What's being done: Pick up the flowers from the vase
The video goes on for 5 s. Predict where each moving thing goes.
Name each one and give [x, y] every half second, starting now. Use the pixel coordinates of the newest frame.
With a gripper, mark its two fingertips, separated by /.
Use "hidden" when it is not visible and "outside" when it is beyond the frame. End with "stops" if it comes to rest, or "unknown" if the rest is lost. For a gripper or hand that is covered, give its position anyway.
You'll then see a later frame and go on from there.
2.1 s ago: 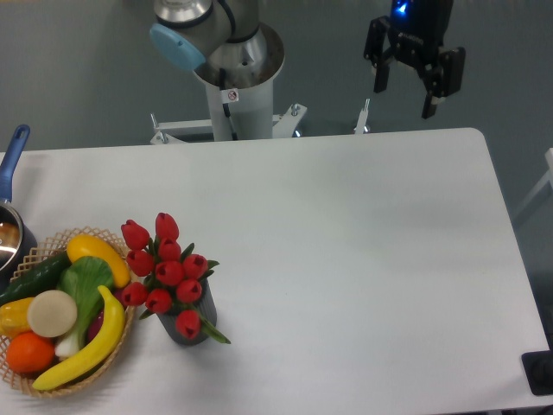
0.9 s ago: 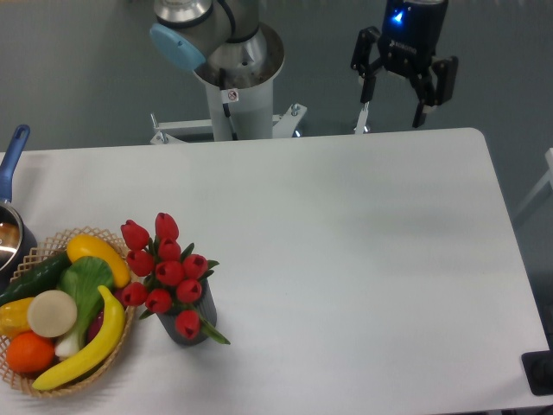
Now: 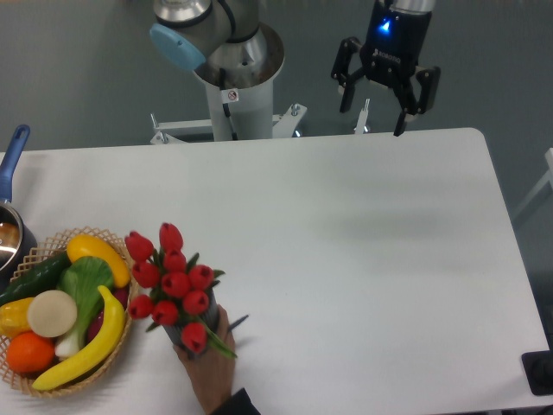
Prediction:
gripper: [393, 133]/[344, 111] [377, 144]/[326, 124] [362, 162]/[309, 143] [316, 209]/[266, 181] [295, 239]/[248, 207] [282, 261]/[232, 228] [255, 277]/[212, 241] [237, 280]/[199, 242] [230, 297]/[192, 259] [219, 313]/[181, 272] [205, 314]/[169, 272]

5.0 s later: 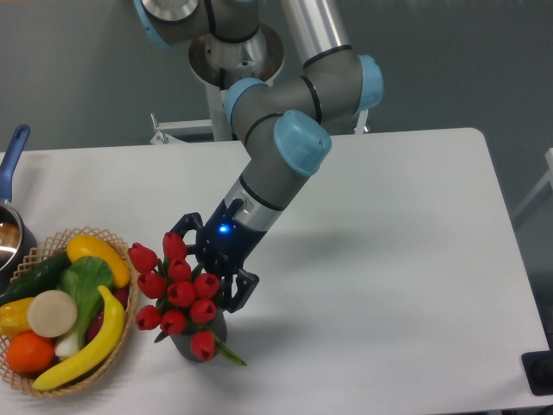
red tulip bouquet: [181, 297] [179, 297] [171, 296] [169, 295] [172, 291] [172, 277] [174, 256] [181, 236] [207, 207] [224, 186] [315, 182]
gripper: [205, 314]/[169, 272] [203, 320]/[167, 277] [190, 318]/[166, 288] [187, 314]/[171, 295] [189, 312]/[174, 294] [182, 299]/[164, 280] [182, 284]/[161, 265] [185, 271]/[162, 251] [210, 249]/[184, 231] [208, 229]/[180, 210] [306, 226]/[277, 210]

